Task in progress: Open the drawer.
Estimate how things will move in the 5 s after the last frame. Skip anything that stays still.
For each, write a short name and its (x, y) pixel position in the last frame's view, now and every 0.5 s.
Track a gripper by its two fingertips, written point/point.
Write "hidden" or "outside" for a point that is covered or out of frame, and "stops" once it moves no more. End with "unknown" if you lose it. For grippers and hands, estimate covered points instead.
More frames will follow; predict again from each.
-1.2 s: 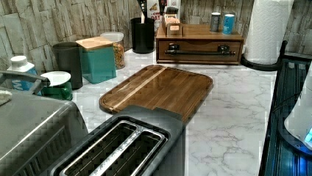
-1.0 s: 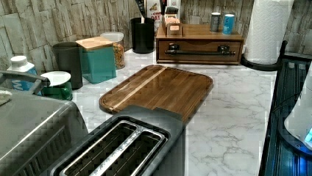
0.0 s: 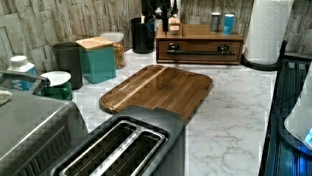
wooden drawer with black handle: (199, 48) (199, 48) (199, 48) (199, 48) (199, 48) (199, 48) (199, 48) (199, 48) (200, 51) (201, 53) (202, 57)
black robot gripper: (151, 35)/(166, 35) (172, 47)/(178, 41) (186, 46)/(188, 39) (197, 48)/(199, 41) (197, 55)/(201, 47) (193, 59)/(197, 51) (195, 65)/(198, 55) (196, 69)/(198, 59) (197, 71)/(198, 63) (198, 75)/(199, 67) (198, 81)/(199, 73)

